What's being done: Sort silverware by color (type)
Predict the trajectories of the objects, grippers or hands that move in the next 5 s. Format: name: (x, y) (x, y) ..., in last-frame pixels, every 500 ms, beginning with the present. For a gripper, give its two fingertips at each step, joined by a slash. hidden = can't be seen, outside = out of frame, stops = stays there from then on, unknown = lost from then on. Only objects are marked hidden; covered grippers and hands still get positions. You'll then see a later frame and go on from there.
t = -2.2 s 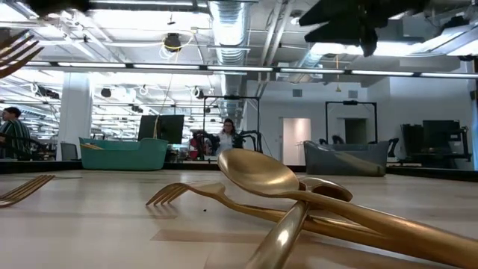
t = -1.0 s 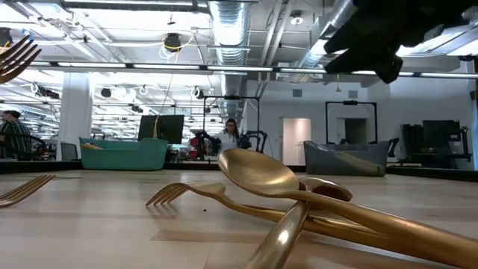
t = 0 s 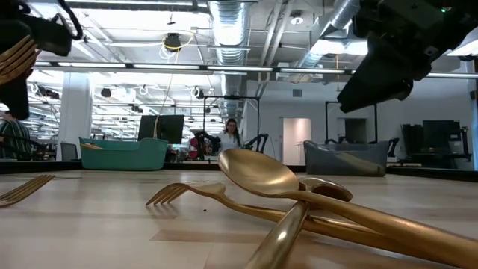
cream plastic knife: (46, 178) (46, 178) (46, 178) (46, 178) (62, 168) (101, 143) (163, 104) (214, 67) (245, 51) (269, 46) (290, 66)
robot's left gripper: (26, 117)/(26, 116) (58, 128)/(60, 127) (23, 160)/(22, 164) (1, 177)/outside (4, 185)/(4, 185) (117, 149)/(117, 149) (188, 69)/(188, 69) (222, 42)/(222, 42) (243, 18)/(243, 18) (272, 5)/(272, 5) (274, 0)/(274, 0)
robot's right gripper: (338, 101)/(342, 110) (338, 104)/(341, 112) (345, 108)/(347, 114) (347, 109)/(349, 115) (347, 109)/(349, 115) (334, 98)/(338, 106) (279, 66)/(285, 76) (267, 45)/(270, 59) (266, 29)/(268, 44) (263, 26)/(264, 42) (265, 37)/(266, 45)

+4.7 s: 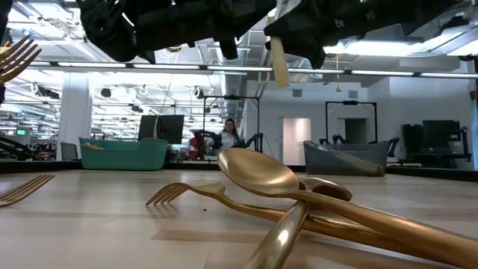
cream plastic knife: (278, 43) (297, 81) (317, 120) (333, 151) (336, 153) (339, 155) stops
gold spoon: (342, 207) (342, 207) (342, 207) (342, 207) (342, 207) (342, 207) (342, 207) (332, 194) (283, 126) (246, 82) (227, 73)
gold spoon: (294, 220) (294, 220) (294, 220) (294, 220) (294, 220) (294, 220) (294, 220) (279, 219) (200, 213) (151, 211) (146, 214)
gold fork: (306, 222) (306, 222) (306, 222) (306, 222) (306, 222) (306, 222) (306, 222) (307, 221) (314, 213) (317, 209) (316, 209)
robot's left gripper: outside (274, 29)/(274, 29) (257, 73)/(260, 65) (239, 91)/(242, 86) (197, 80)/(190, 70) (184, 62)/(176, 48) (183, 71)/(177, 60) (185, 76)/(181, 66) (188, 76)/(186, 66) (226, 54)/(232, 38) (244, 46)/(246, 39)
robot's right gripper: (264, 33)/(266, 47) (277, 62)/(277, 64) (332, 112)/(334, 110) (338, 130)/(346, 124) (326, 91)/(329, 101) (294, 98)/(291, 118) (260, 130)/(251, 156) (263, 161)/(259, 170) (245, 109)/(245, 110) (264, 17)/(264, 18) (258, 1)/(259, 2)

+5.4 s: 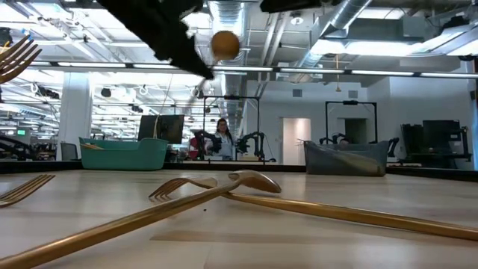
gold spoon: (212, 66) (156, 97) (127, 132) hidden hidden hidden hidden hidden hidden hidden hidden
gold spoon: (142, 217) (142, 217) (142, 217) (142, 217) (142, 217) (144, 212) (186, 157) (205, 119) (192, 111) (168, 103) (138, 114)
robot's left gripper: (216, 76)/(216, 76) (151, 104)/(151, 104) (127, 132)/(127, 133) (126, 123)/(125, 130) (146, 101)/(147, 101) (145, 94)/(144, 92) (158, 88)/(157, 84) (210, 82)/(207, 76) (216, 102)/(215, 101) (169, 114)/(169, 114) (134, 122)/(134, 122)
robot's right gripper: (262, 9)/(268, 10) (277, 47)/(288, 46) (278, 53)/(287, 54) (276, 87)/(281, 93) (257, 142)/(248, 140) (250, 200)/(232, 186) (265, 175)/(262, 173) (237, 103)/(238, 104) (239, 105)/(240, 105) (259, 92)/(267, 91) (283, 114)/(291, 111)

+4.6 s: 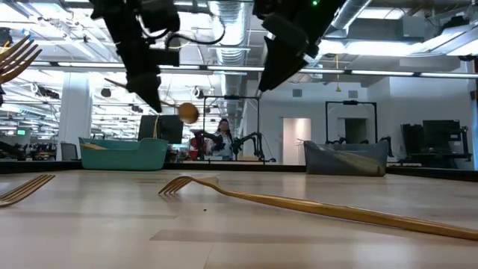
gold spoon: (158, 101) (133, 117) (118, 127) hidden hidden hidden hidden hidden hidden hidden hidden
gold fork: (318, 208) (318, 208) (318, 208) (318, 208) (304, 207) (290, 206) (302, 197) (308, 175) (280, 122) (251, 69) (239, 46)
robot's left gripper: (162, 112)/(162, 112) (131, 124)/(131, 124) (119, 140)/(120, 143) (137, 103)/(141, 103) (133, 89)/(134, 85) (148, 82)/(148, 76) (154, 92)/(154, 88) (163, 86)/(163, 81) (204, 42)/(204, 32) (248, 14)/(250, 4) (257, 14)/(258, 13)
robot's right gripper: (262, 90)/(270, 89) (282, 122)/(291, 120) (258, 115)/(272, 124) (253, 179)/(265, 186) (219, 191)/(229, 194) (215, 175)/(220, 182) (265, 216)/(266, 212) (289, 177)/(289, 176) (255, 32)/(256, 33) (249, 39)/(249, 40) (249, 32)/(250, 33)

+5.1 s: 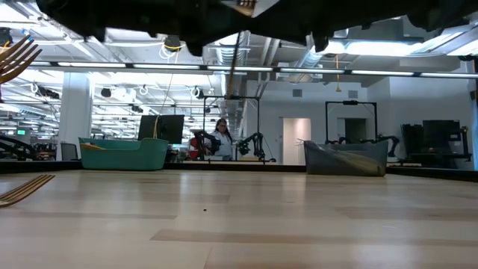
gold fork: (22, 191) (22, 191) (22, 191) (22, 191) (22, 191) (22, 191) (22, 191) (7, 175) (64, 90) (70, 36) hidden
robot's left gripper: (252, 20)/(252, 20) outside outside outside outside outside outside outside (28, 23)/outside (90, 38)/(86, 21) (105, 31)/(105, 30)
robot's right gripper: (249, 28)/(251, 31) (262, 22)/(271, 36) (217, 65)/(225, 81) (119, 84)/(134, 100) (61, 150)/(86, 161) (40, 140)/(67, 158) (30, 178)/(55, 189) (38, 179)/(39, 179) (125, 62)/(125, 62) (140, 6)/(141, 7) outside

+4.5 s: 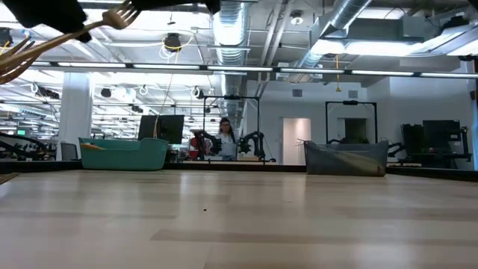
gold fork: (16, 61) (14, 66) (11, 71) (9, 76) (8, 77) (8, 78) (8, 78) (6, 87) hidden hidden hidden
robot's left gripper: (90, 38)/(86, 21) (105, 31)/(105, 30) outside outside outside outside outside outside outside outside outside
robot's right gripper: (140, 6)/(141, 7) outside outside (176, 36)/(184, 43) (178, 46)/(186, 53) (187, 65)/(194, 70) (219, 52)/(230, 58) (223, 44)/(235, 52) (225, 46)/(237, 53) (227, 46)/(239, 53) (229, 44)/(240, 50)

